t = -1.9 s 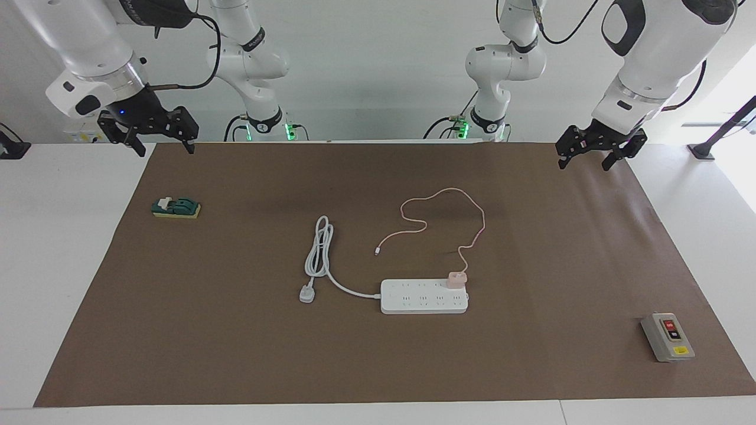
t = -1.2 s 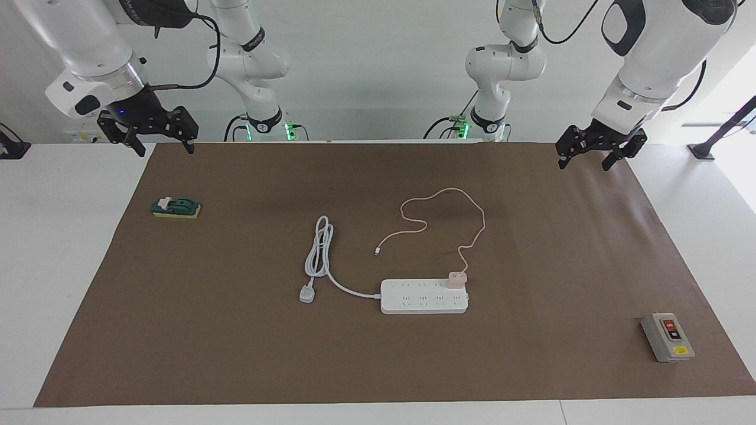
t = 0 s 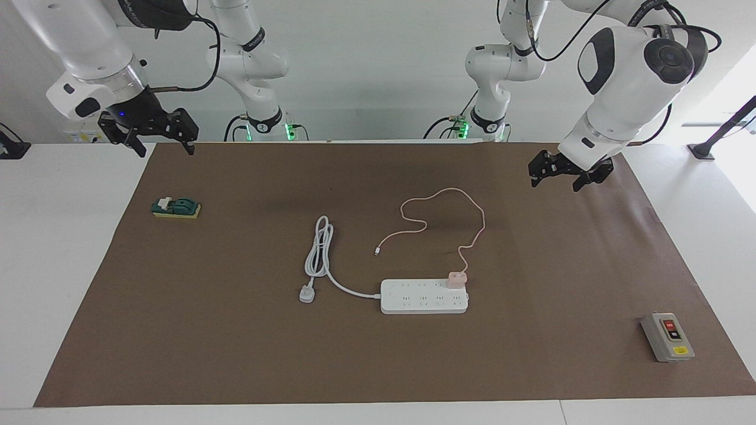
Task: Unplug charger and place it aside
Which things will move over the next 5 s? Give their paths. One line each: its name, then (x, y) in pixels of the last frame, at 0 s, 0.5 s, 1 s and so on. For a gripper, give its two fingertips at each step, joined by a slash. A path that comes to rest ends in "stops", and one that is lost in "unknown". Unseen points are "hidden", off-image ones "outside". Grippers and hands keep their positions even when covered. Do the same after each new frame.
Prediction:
robot's left gripper: (537, 183)/(575, 187) (523, 190)/(561, 192) (538, 196)/(574, 192) (539, 206)/(575, 201) (550, 209)/(582, 198) (543, 230)/(555, 202) (524, 254)/(518, 221) (484, 288)/(475, 255) (478, 291)/(469, 258) (471, 293)/(461, 262) (463, 292)/(454, 261)
robot's right gripper: (145, 153)/(189, 151) (178, 163)/(214, 171) (247, 195)/(271, 212) (302, 217)/(317, 242) (345, 247)/(352, 276) (366, 262)/(369, 295) (380, 271)/(386, 303) (388, 273)/(394, 305) (389, 279)/(395, 310) stops

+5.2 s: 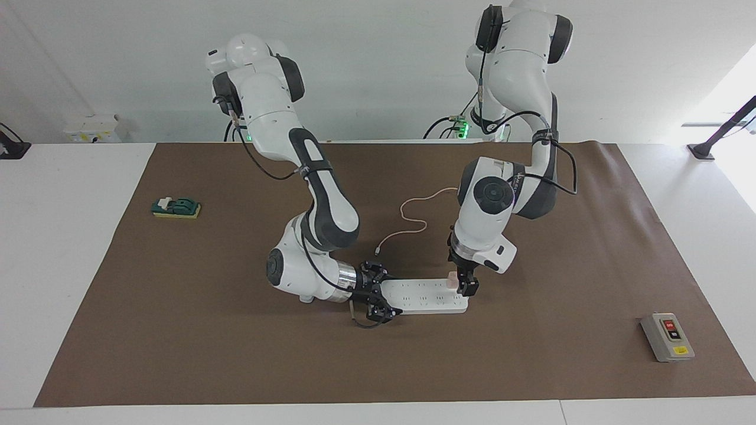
pink charger with cable: (457, 280) (457, 280) (456, 280) (456, 280) (457, 279) (461, 275) (477, 265) (493, 254) (513, 243) (545, 228) (563, 229)
robot's left gripper: (463, 292)/(454, 262) (460, 288)/(456, 272) (460, 287)/(457, 276) (460, 287)/(457, 276) (460, 287)/(457, 276) (469, 282)/(465, 271) (481, 275)/(477, 264) (486, 268)/(487, 257) (516, 246)/(522, 238) (541, 229)/(551, 225) (558, 227)/(568, 227)
robot's right gripper: (391, 281)/(397, 311) (391, 281)/(398, 311) (391, 281)/(398, 311) (391, 281)/(398, 311) (391, 281)/(397, 311) (391, 281)/(398, 311) (391, 281)/(398, 311) (391, 281)/(398, 311) (391, 281)/(398, 312) (389, 278)/(396, 310) (360, 260)/(367, 292)

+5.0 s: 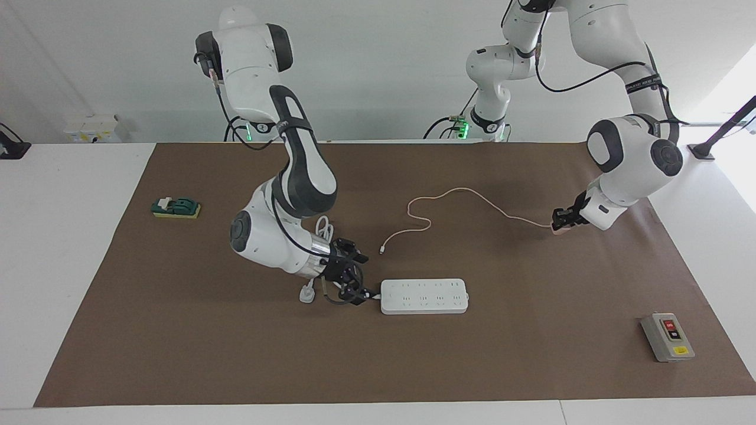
pink charger with cable: (562, 228) (572, 241) stops
robot's left gripper: (557, 227)/(567, 226) (563, 227)/(579, 228) (571, 225)/(603, 227) (579, 207)/(612, 203) (567, 186)/(599, 179) (562, 174)/(595, 168) stops
robot's right gripper: (364, 262)/(371, 294) (306, 246)/(319, 273) (235, 232)/(260, 249) (177, 228)/(214, 230) (129, 199)/(175, 195) (144, 167)/(188, 163) stops

